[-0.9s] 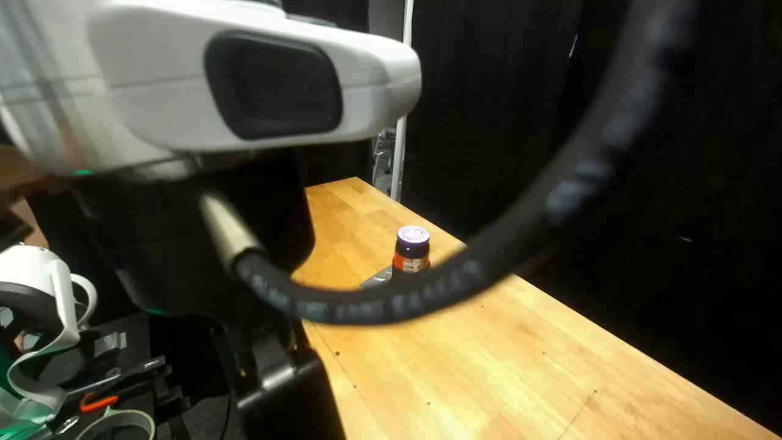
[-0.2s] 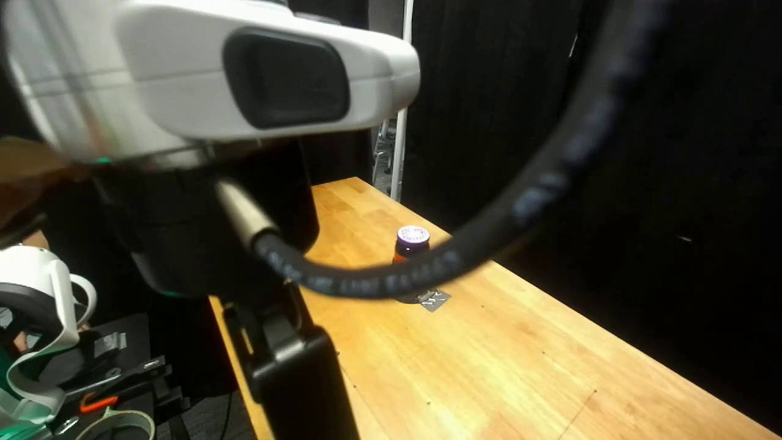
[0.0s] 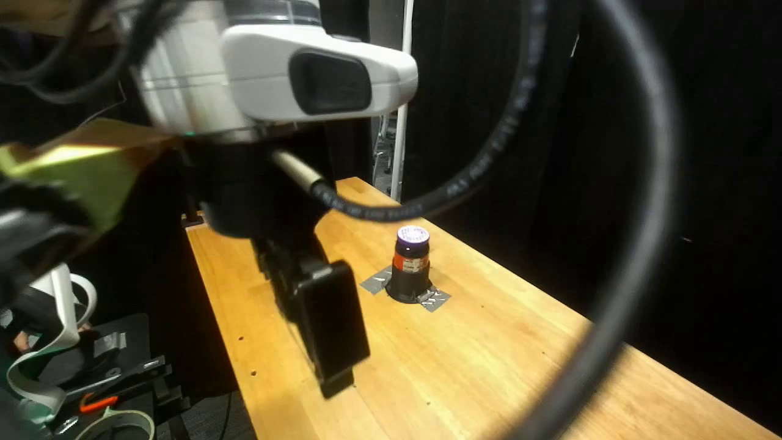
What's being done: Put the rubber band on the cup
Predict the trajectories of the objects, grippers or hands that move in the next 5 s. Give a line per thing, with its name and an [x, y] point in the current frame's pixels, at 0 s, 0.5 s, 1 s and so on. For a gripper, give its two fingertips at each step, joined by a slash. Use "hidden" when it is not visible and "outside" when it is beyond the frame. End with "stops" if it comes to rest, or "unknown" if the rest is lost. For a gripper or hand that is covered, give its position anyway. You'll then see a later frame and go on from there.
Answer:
thin rubber band: [307, 346] [349, 228] [380, 204] [396, 209] [414, 217] [426, 228] [431, 237] [425, 241] [415, 246] [409, 255] [404, 265]
gripper: [336, 392]/[293, 318] [371, 246]/[335, 222] [401, 220]/[365, 203] [414, 224]/[379, 208] [431, 229]/[399, 213] [446, 241]/[414, 225] [450, 251]/[418, 234] [444, 254]/[414, 235] [421, 262]/[392, 241] [418, 272]/[387, 249] [413, 287]/[387, 267]

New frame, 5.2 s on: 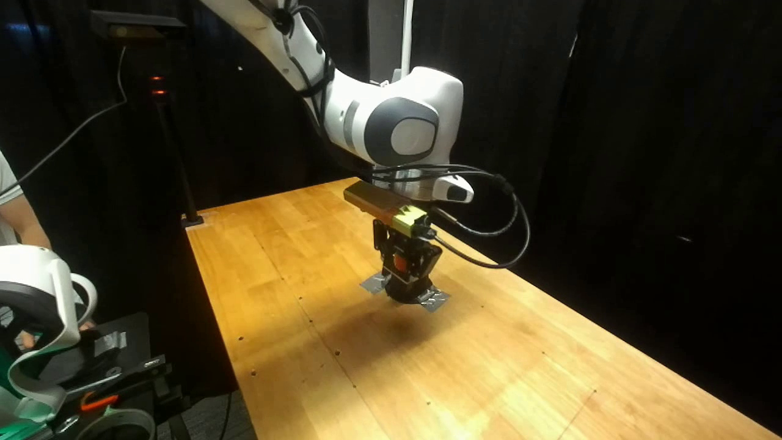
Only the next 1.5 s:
gripper: [407, 289]/[386, 275] [398, 281]/[395, 279] [394, 258]/[390, 255] [407, 237]/[403, 234]

